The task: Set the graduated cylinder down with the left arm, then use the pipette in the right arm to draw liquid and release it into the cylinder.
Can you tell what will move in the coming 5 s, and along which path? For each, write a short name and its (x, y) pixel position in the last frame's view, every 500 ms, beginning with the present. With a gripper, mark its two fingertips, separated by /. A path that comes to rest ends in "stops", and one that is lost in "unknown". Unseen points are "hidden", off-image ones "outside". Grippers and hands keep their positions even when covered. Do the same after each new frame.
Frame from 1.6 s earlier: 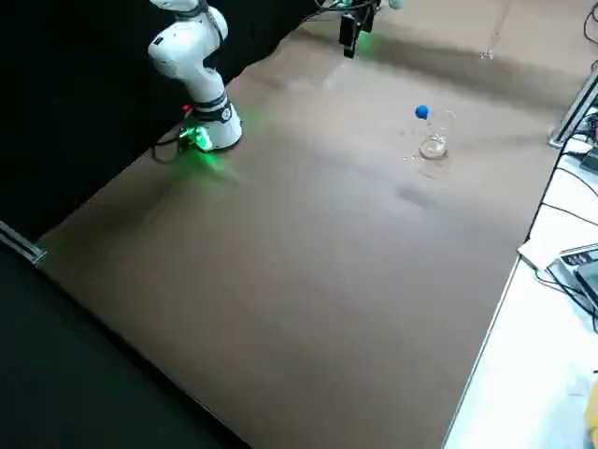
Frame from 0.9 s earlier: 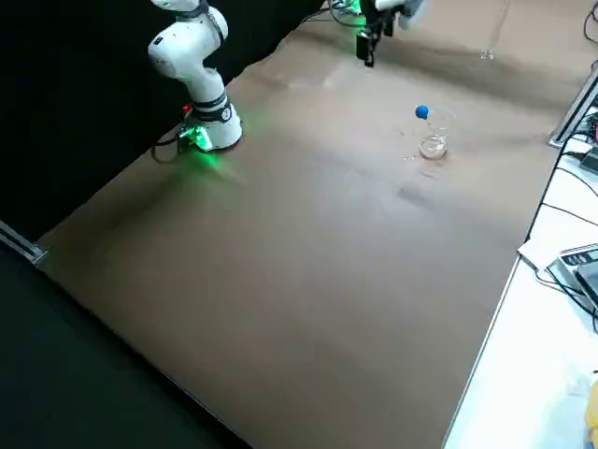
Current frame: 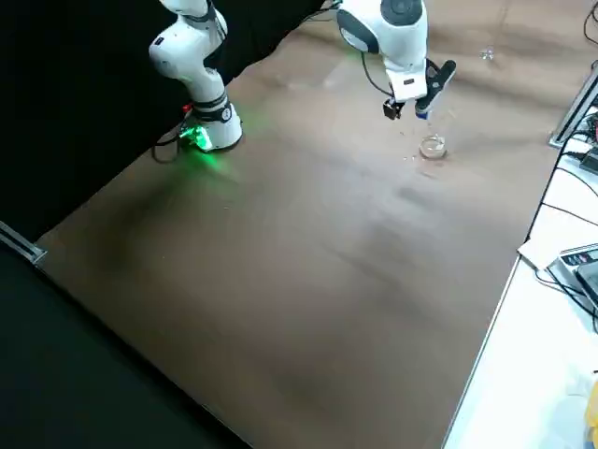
clear graduated cylinder: (496, 29) (496, 29) (496, 29) (496, 29) (497, 29) (498, 29) (500, 29) (500, 29) (500, 30) (489, 40) (478, 50)
left gripper: (392, 118)/(398, 106) (398, 120)/(405, 108) (404, 123)/(413, 110) (409, 122)/(419, 110) (413, 120)/(422, 110) (414, 119)/(422, 111) (416, 118)/(422, 111) (416, 116)/(422, 110) (416, 114)/(422, 109) (420, 111)/(425, 105) (424, 109)/(428, 102)
right gripper: outside outside (490, 28)/(515, 37) (487, 32)/(512, 40) (486, 37)/(508, 42) (489, 38)/(505, 42) (491, 39)/(502, 42) (491, 40)/(502, 43) (491, 40)/(502, 43) (481, 51)/(491, 54) (470, 62)/(480, 66)

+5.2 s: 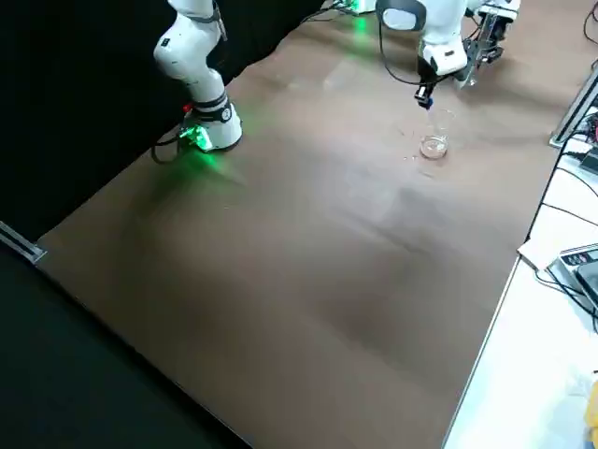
clear graduated cylinder: (474, 54) (466, 59) (459, 64) (454, 67) stops
right gripper: (465, 66)/(476, 70) (457, 72)/(468, 76) (449, 78)/(461, 81) (447, 79)/(461, 84) (457, 74)/(477, 81) (472, 59)/(496, 69) (503, 10)/(527, 20) outside outside outside outside

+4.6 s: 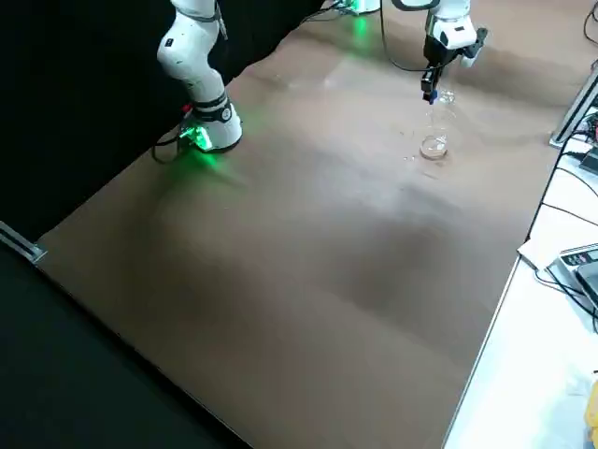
glass pipette with blue bulb: (433, 112) (432, 111) (432, 110) (432, 109) (434, 98) (437, 88) (440, 82) (443, 78) (445, 74) (448, 62) (451, 48)
left gripper: (430, 102)/(433, 94) (430, 101)/(433, 94) (430, 101)/(433, 93) (430, 99)/(434, 91) (431, 90)/(435, 81) (434, 80)/(437, 72) (436, 74)/(439, 65) (437, 69)/(441, 60) (439, 64)/(443, 56) (441, 52)/(445, 44) (443, 38)/(447, 30)

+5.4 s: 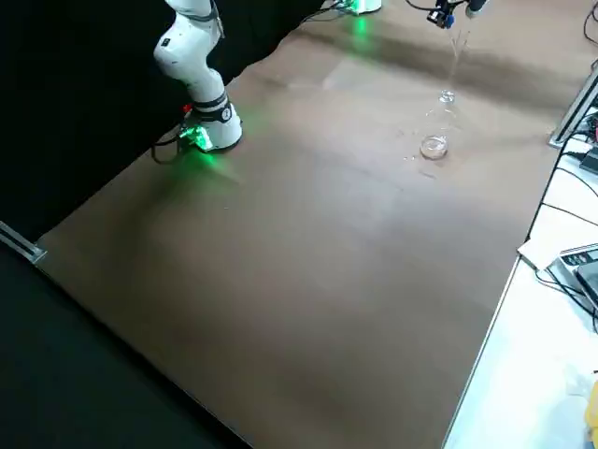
glass pipette with blue bulb: (453, 37) (454, 25) (456, 12) (457, 7) (460, 8) stops

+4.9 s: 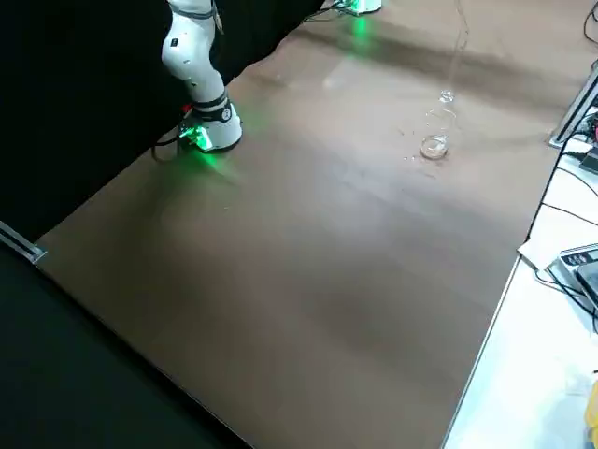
glass pipette with blue bulb: (461, 11) (461, 12) (461, 13) (461, 14) (461, 14) (461, 13) (460, 13) (460, 12) (462, 11) (463, 16) (463, 24)
left gripper: outside outside outside outside outside outside outside (453, 0)/(456, 0) (454, 0)/(457, 0) (454, 6)/(457, 4) (454, 15)/(458, 9)

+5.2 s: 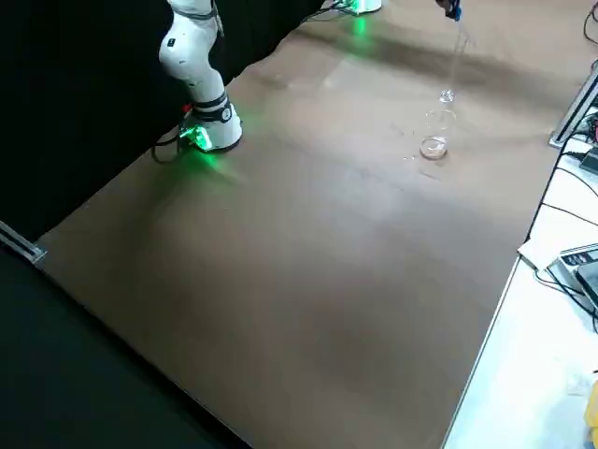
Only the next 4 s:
glass pipette with blue bulb: (463, 27) (457, 49) (451, 72) (445, 93) (441, 100) (437, 107) (433, 114) (430, 121) (428, 126)
left gripper: (454, 19)/(458, 11) (447, 41)/(451, 33) (440, 63)/(444, 55) (433, 84)/(438, 76) (432, 91)/(437, 84) (431, 99)/(436, 92) (430, 104)/(436, 97) (433, 95)/(439, 83) (435, 87)/(442, 72)

